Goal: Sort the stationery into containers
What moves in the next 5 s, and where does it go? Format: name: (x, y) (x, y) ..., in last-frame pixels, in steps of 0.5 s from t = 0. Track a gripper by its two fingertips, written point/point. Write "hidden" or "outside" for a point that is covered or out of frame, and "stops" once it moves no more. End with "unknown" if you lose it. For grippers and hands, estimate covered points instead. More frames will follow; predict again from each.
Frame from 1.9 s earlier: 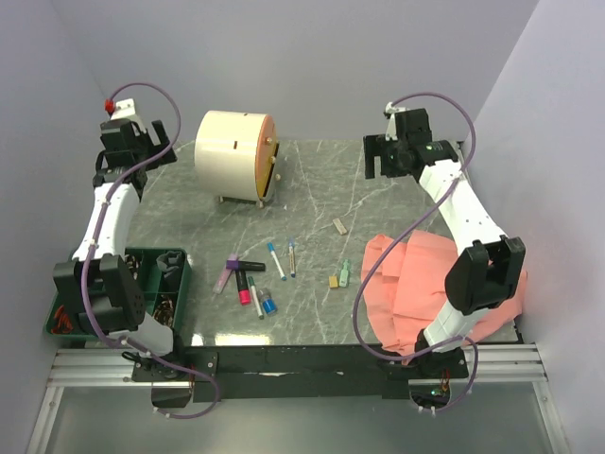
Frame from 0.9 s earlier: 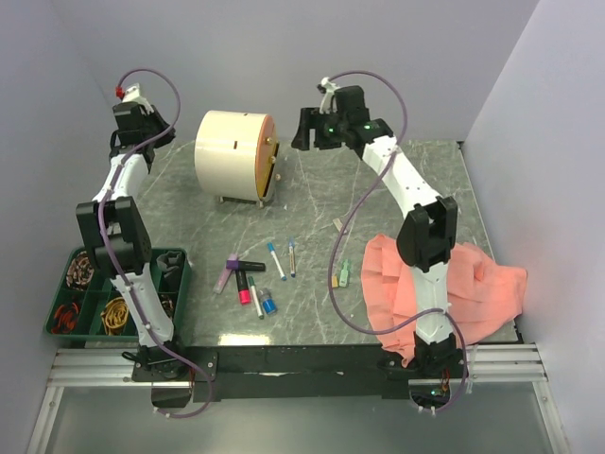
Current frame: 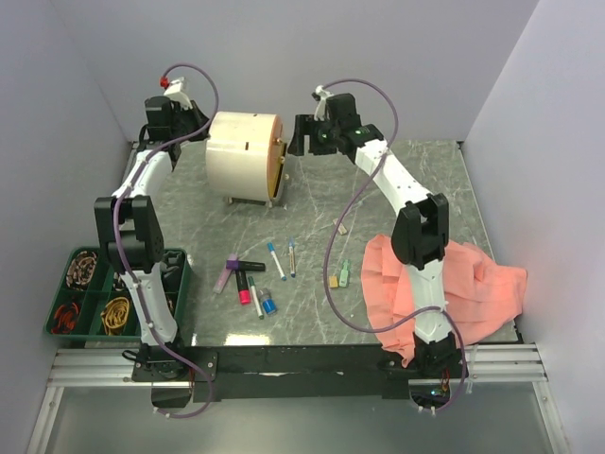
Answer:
cream round drawer cabinet: (246, 157) (260, 156) (262, 156) (262, 156) (262, 156) (262, 156) (262, 156) (262, 156) (263, 156) (266, 156) (268, 156)
grey-green drawer: (264, 172) (277, 170) (278, 170) (278, 170) (278, 170) (278, 170) (278, 170) (278, 170) (280, 170) (294, 170) (301, 170)
yellow drawer: (257, 160) (273, 158) (274, 158) (274, 158) (274, 158) (274, 158) (274, 158) (274, 158) (275, 158) (279, 157) (280, 157)
robot's left gripper: (217, 125)/(217, 125) (216, 128)/(231, 126) (192, 144)/(220, 141) (178, 143)/(208, 141) (172, 141)/(203, 139) (178, 144)/(208, 142) (185, 146)/(216, 145) (186, 146)/(216, 145) (189, 146)/(219, 145) (190, 136)/(220, 135) (184, 127)/(214, 126)
robot's right gripper: (290, 151)/(311, 151) (321, 161)/(330, 172) (314, 175)/(317, 186) (309, 170)/(312, 179) (299, 179)/(302, 186) (299, 177)/(301, 184) (299, 176)/(301, 183) (300, 175)/(301, 180) (302, 176)/(303, 180) (319, 175)/(320, 179) (322, 176)/(323, 180)

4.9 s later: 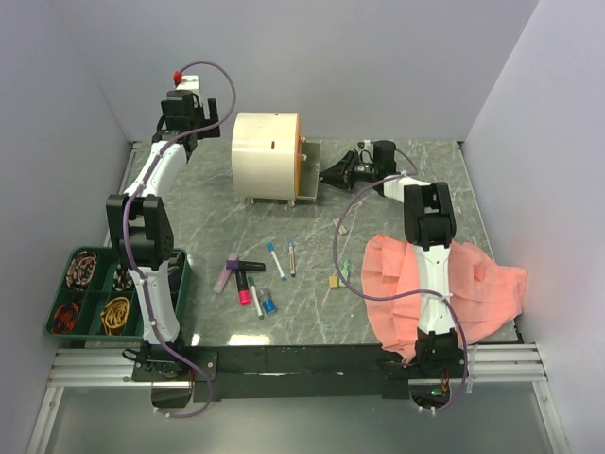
flat beige eraser: (340, 226) (340, 226) (340, 226) (340, 226) (340, 226) (340, 226) hidden hidden (325, 153) (315, 186) (314, 188)
robot's left gripper: (184, 127)/(214, 126) (185, 128)/(215, 126) (177, 133)/(208, 131) (172, 169)/(204, 165) (160, 173)/(191, 165) (156, 173)/(187, 164) (157, 173)/(188, 164) (157, 173)/(188, 164) (162, 170)/(192, 160) stops
robot's right gripper: (321, 176)/(322, 180) (331, 175)/(333, 181) (359, 170)/(367, 179) (350, 215)/(365, 212) (335, 218)/(349, 212) (335, 223)/(347, 218) (336, 229)/(345, 224) (340, 233)/(343, 231) (328, 160)/(331, 159) (315, 170)/(327, 166) (344, 217)/(346, 201)

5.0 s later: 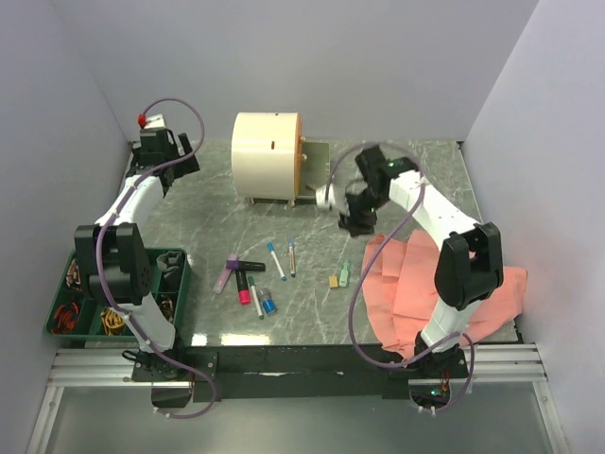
small light green bottle: (344, 273) (344, 273) (344, 273) hidden hidden hidden hidden (328, 168) (324, 168) (312, 176) (311, 177)
robot's left gripper: (163, 173)/(192, 163) (159, 188)/(189, 178) (151, 191)/(182, 181) (148, 191)/(179, 181) (148, 192)/(179, 182) (150, 198)/(181, 188) (150, 182)/(180, 172) (151, 168)/(181, 158) (157, 169)/(187, 161) (158, 169)/(189, 161) (158, 178)/(188, 169)
robot's right gripper: (352, 237)/(349, 222) (351, 262)/(339, 251) (354, 272)/(340, 262) (350, 278)/(337, 269) (349, 279)/(340, 273) (348, 277)/(342, 274) (340, 220)/(337, 213) (327, 175)/(331, 172) (318, 166)/(322, 166) (318, 162)/(326, 162) (339, 268)/(336, 249)

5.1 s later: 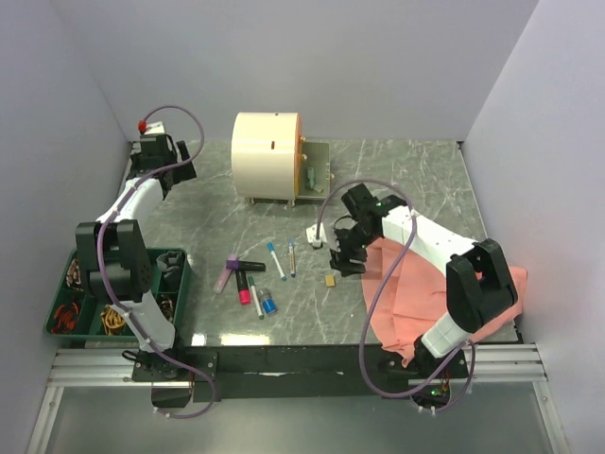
grey-green drawer: (311, 170) (311, 170) (311, 170) (311, 170) (311, 170) (311, 170) (311, 170) (311, 170) (311, 170) (301, 170) (285, 170)
small yellow eraser: (330, 281) hidden hidden hidden hidden hidden (314, 191) (314, 191) (314, 191) (304, 190) hidden
robot's left gripper: (158, 180)/(187, 171) (156, 186)/(186, 176) (156, 192)/(185, 182) (158, 193)/(187, 183) (159, 167)/(188, 157) (165, 162)/(194, 154) (187, 152)/(212, 144) (212, 157)/(212, 157) (219, 158)/(219, 158) (226, 160)/(226, 160) (233, 161)/(233, 161)
robot's right gripper: (343, 275)/(338, 255) (335, 284)/(327, 261) (331, 290)/(326, 273) (328, 271)/(326, 263) (323, 196)/(325, 188) (319, 181)/(325, 167) (347, 159)/(350, 158) (338, 163)/(338, 163) (336, 169)/(336, 169) (321, 173)/(321, 173) (303, 174)/(303, 174)

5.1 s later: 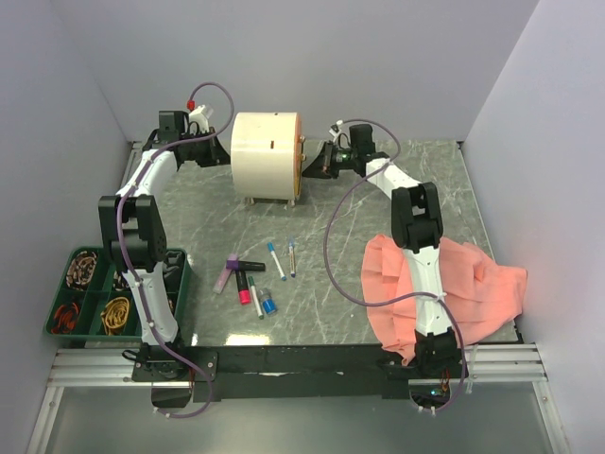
yellow drawer: (280, 157) (280, 157) (280, 157) (280, 157) (280, 157) (280, 157) (280, 157) (284, 157) (300, 157) (310, 157) (314, 157)
robot's left gripper: (233, 161)/(233, 161) (229, 163)/(233, 163) (211, 167)/(226, 165) stops
robot's right gripper: (302, 175)/(302, 175) (305, 176)/(309, 180) (318, 161)/(321, 168) (309, 150)/(311, 156) (307, 149)/(309, 156) (304, 154)/(306, 161) (301, 156)/(303, 161) (301, 157)/(303, 160) (324, 157)/(325, 159) (332, 160)/(333, 162) (334, 157)/(335, 160)

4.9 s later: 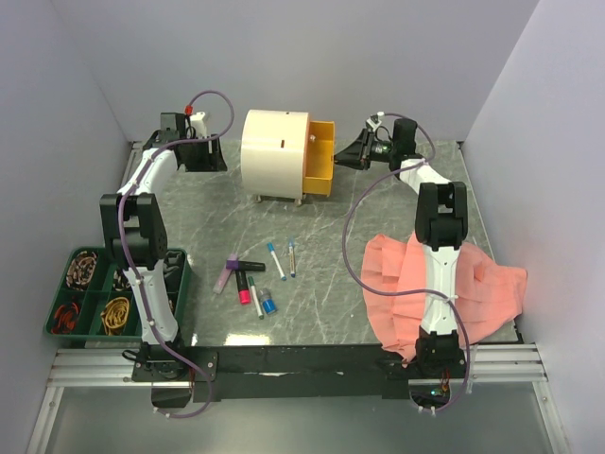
robot's left gripper: (209, 169)/(227, 169) (209, 169)/(227, 169) (210, 170)/(227, 169) (209, 169)/(227, 169) (189, 175)/(212, 174) (163, 178)/(195, 174) (140, 170)/(175, 165) (136, 186)/(171, 178) (134, 186)/(170, 178) (137, 189)/(172, 180) (140, 195)/(174, 187)
robot's right gripper: (335, 159)/(335, 161) (334, 157)/(335, 160) (338, 155)/(339, 159) (339, 150)/(343, 159) (377, 160)/(386, 167) (323, 210)/(340, 202) (291, 261)/(312, 251) (267, 288)/(284, 276) (251, 296)/(266, 285) (253, 299)/(269, 288) (259, 295)/(269, 287)

